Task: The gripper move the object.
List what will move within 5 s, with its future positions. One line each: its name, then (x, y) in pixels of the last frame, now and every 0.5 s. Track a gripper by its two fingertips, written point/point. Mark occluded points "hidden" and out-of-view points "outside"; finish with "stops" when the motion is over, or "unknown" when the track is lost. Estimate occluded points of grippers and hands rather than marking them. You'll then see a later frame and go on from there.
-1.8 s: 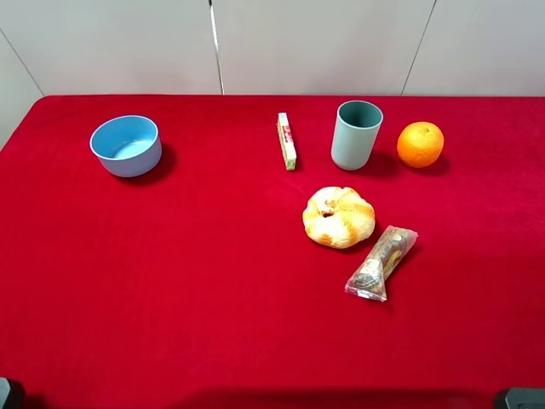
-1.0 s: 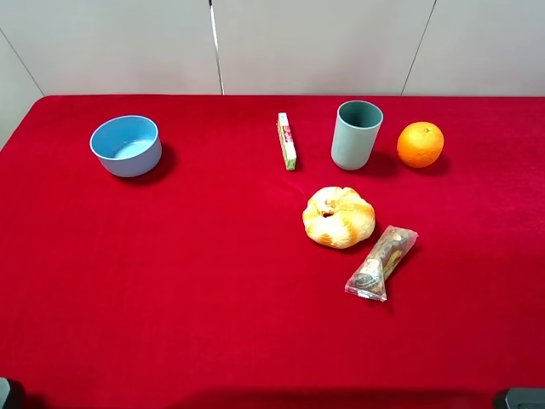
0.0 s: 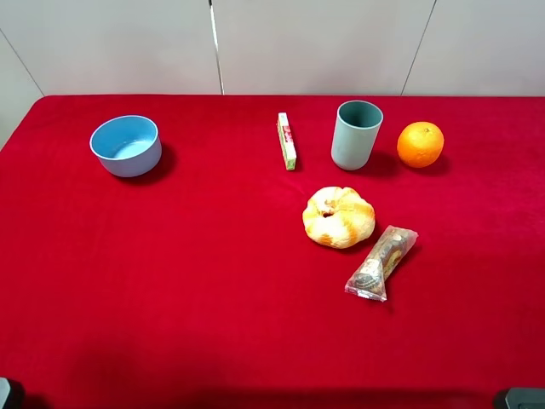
black two-finger gripper: outside (38, 132)/(88, 157) (71, 135)/(129, 160) (133, 139)/(204, 169) (203, 149)/(280, 188) (263, 166)/(339, 214) (290, 192)/(367, 243) (316, 213)/(392, 265) (354, 224)/(428, 278) (363, 238)/(433, 291) (357, 250)/(422, 301)

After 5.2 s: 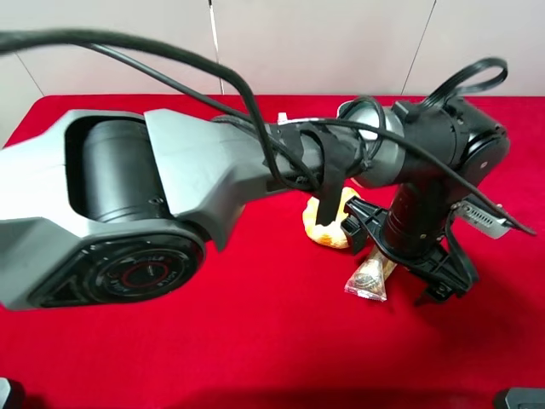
clear-wrapped snack bar: (381, 263) (382, 264) (387, 269) (392, 263) (404, 249) (411, 223) (405, 202) (358, 178) (318, 165) (272, 155) (252, 141)
black two-finger gripper: (354, 254)/(416, 305) (358, 264)/(402, 299) (373, 271)/(390, 285) (379, 265)/(396, 279) (390, 251)/(408, 265) (396, 226)/(414, 240) (388, 206)/(407, 219) (340, 183)/(359, 194) (304, 169)/(322, 178) (258, 158)/(277, 166) (239, 144)/(258, 152)

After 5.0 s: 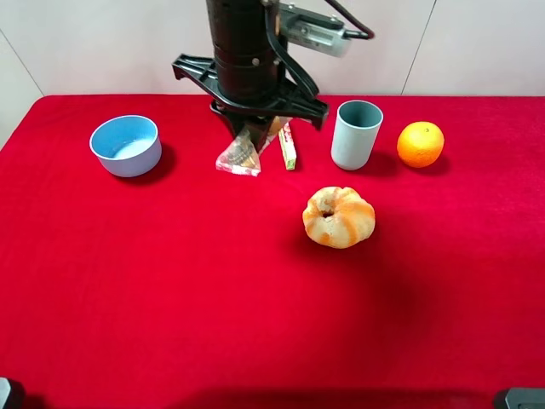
clear-wrapped snack bar: (252, 141) (226, 119) (201, 103) (199, 122) (189, 126) (188, 136) (188, 148) (189, 156) stops
black two-finger gripper: (239, 144)/(258, 152) (212, 124)/(231, 130) (189, 108)/(207, 113) (188, 125)/(205, 130) (178, 130)/(194, 133) (177, 140)/(193, 143) (178, 151)/(194, 153) (172, 157)/(198, 162) (165, 151)/(205, 158) (159, 132)/(211, 140) (131, 111)/(202, 122)

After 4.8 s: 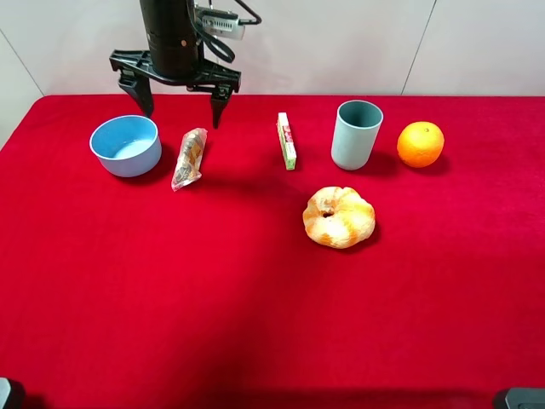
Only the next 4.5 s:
black two-finger gripper: (149, 116)/(215, 127) (105, 103)/(182, 114) (61, 90)/(148, 102) (16, 77)/(115, 89) (3, 121)/(26, 142) outside outside outside outside outside

